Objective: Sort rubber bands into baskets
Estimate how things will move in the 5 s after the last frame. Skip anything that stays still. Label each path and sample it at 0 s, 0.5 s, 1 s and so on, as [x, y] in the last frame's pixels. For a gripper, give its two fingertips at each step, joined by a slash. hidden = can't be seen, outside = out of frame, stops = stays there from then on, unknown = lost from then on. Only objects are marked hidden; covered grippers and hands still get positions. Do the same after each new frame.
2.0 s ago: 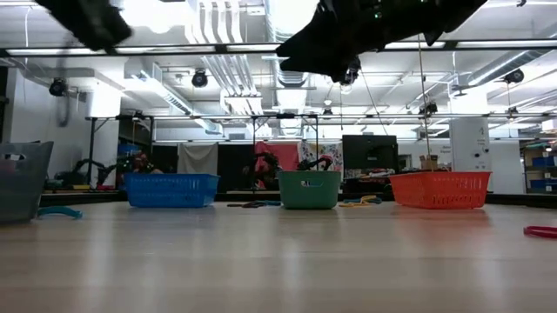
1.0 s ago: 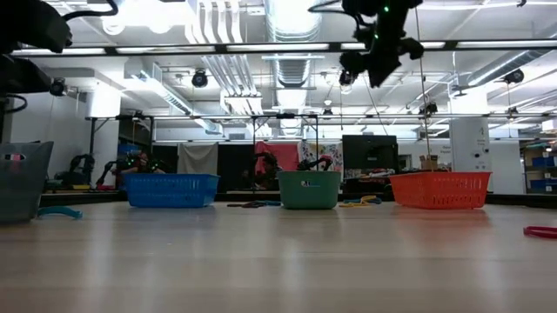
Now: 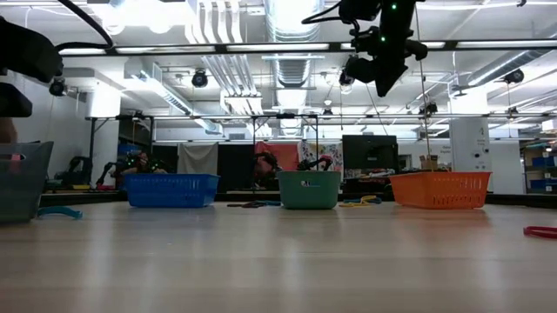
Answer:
robot's left gripper: outside outside outside [90, 107]/[70, 99] [112, 163]/[96, 162] [113, 187]/[100, 188] [105, 197]/[91, 200] [118, 171]/[104, 170] [114, 171]/[99, 170] [118, 176]/[105, 175] [108, 194]/[95, 196]
robot's right gripper: [382, 94]/[382, 94] [382, 94]/[382, 94] [382, 94]/[382, 94] [375, 89]/[375, 89] [374, 85]/[374, 85] [375, 88]/[375, 88] [383, 100]/[383, 100] [383, 102]/[383, 102] [380, 100]/[380, 100] [397, 105]/[397, 105] [398, 101]/[398, 101]

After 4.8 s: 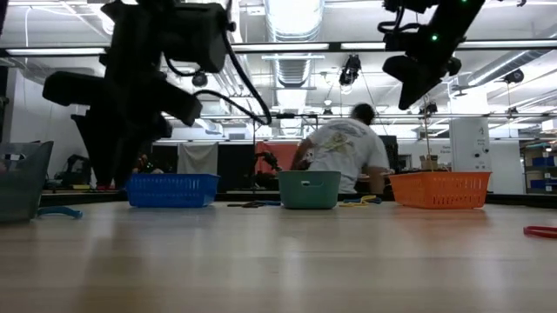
teal rubber band: [59, 212] [59, 212] [59, 212] [59, 211] [94, 195] [152, 138] [174, 133] [172, 162] [169, 181] [167, 194] [167, 197]
robot's left gripper: [119, 184]/[106, 184] [90, 199]/[79, 203] [84, 211]/[70, 217] [80, 213]/[72, 217] [98, 202]/[98, 202] [178, 107]/[178, 107] [181, 114]/[181, 114] [180, 149]/[180, 149] [170, 183]/[170, 183] [176, 182]/[175, 183] [175, 180]/[174, 183]
robot's right gripper: [402, 107]/[402, 107] [398, 99]/[398, 99] [397, 99]/[397, 99] [397, 99]/[397, 99] [397, 99]/[397, 99] [391, 96]/[391, 96] [362, 94]/[362, 94] [327, 98]/[327, 98] [314, 97]/[314, 97] [316, 105]/[316, 105] [319, 111]/[319, 111]

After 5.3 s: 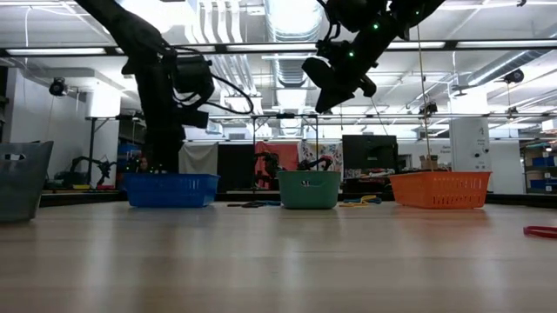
yellow rubber band: [358, 202] [358, 202] [358, 202] [358, 202] [358, 202] [358, 202] [358, 202] [357, 202] [356, 193] [346, 162] [326, 129]
robot's left gripper: [175, 177]/[175, 180] [189, 152]/[192, 153] [214, 108]/[216, 105] [211, 104]/[212, 100] [215, 98]/[217, 93] stops
robot's right gripper: [318, 110]/[318, 110] [322, 118]/[322, 118] [335, 139]/[335, 139] [356, 152]/[356, 152] [362, 164]/[361, 163] [359, 179]/[358, 176] [356, 202]/[353, 197] [358, 206]/[356, 204] [354, 193]/[354, 193] [342, 135]/[342, 135] [316, 100]/[316, 100]

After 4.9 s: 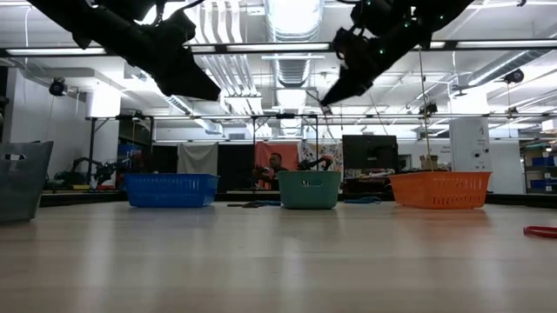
yellow rubber band: [327, 125] [319, 144] [312, 163] [305, 178] hidden hidden hidden hidden hidden hidden hidden
robot's right gripper: [322, 104]/[322, 104] [304, 121]/[304, 121] [306, 158]/[306, 158] [307, 160]/[308, 160] [307, 160]/[309, 160] [334, 147]/[338, 146] [356, 164]/[364, 164] [357, 185]/[365, 185] [354, 193]/[361, 192] [352, 194]/[359, 192] [355, 197]/[363, 196]

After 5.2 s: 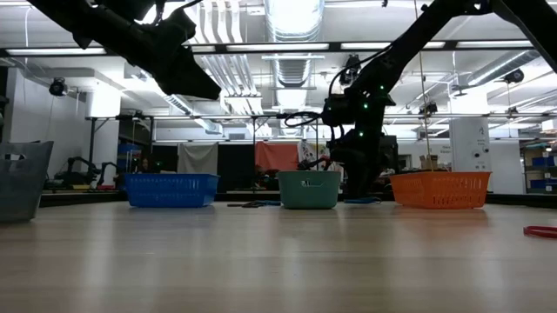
blue rubber band: [363, 201] [363, 201] [362, 201] [356, 192] [321, 131] [289, 106] [265, 95] [265, 97] [264, 98] [251, 113] [215, 142]
robot's left gripper: [217, 96]/[219, 91] [217, 96]/[219, 91] [217, 96]/[219, 91] [217, 96]/[219, 91] [223, 84]/[221, 77] [232, 82]/[227, 73] [252, 79]/[249, 71] [252, 81]/[250, 77] [251, 80]/[251, 80] [243, 95]/[243, 95] [212, 126]/[212, 126]
robot's right gripper: [355, 197]/[362, 196] [359, 202]/[366, 201] [361, 203]/[364, 203] [355, 189]/[355, 189] [321, 126]/[321, 126] [270, 84]/[270, 84] [259, 91]/[259, 91] [259, 92]/[259, 92] [258, 92]/[259, 93] [267, 91]/[270, 96] [273, 88]/[276, 94]

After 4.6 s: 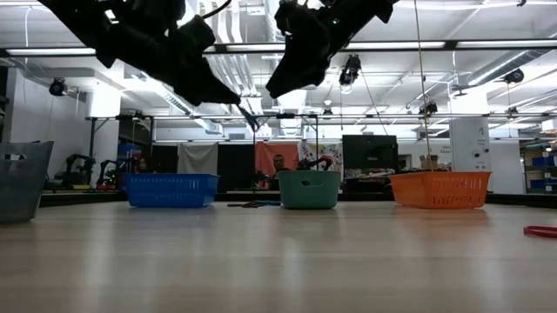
blue rubber band: [248, 116] [207, 149] [177, 181] hidden hidden hidden hidden hidden hidden hidden hidden
robot's left gripper: [239, 100]/[239, 100] [205, 133]/[205, 133] [177, 163]/[177, 163] [171, 170]/[174, 171] [170, 170]/[176, 171] [195, 149]/[201, 147] [196, 90]/[197, 81] [188, 64]/[183, 51] [183, 63]/[175, 48] stops
robot's right gripper: [269, 89]/[272, 94] [273, 90]/[276, 96] [276, 99]/[280, 105] [272, 96]/[276, 102] [273, 107]/[278, 112] [258, 88]/[265, 92] [264, 103]/[271, 106] [261, 100]/[265, 103] [262, 84]/[265, 86] [254, 105]/[255, 105] [256, 131]/[258, 131]

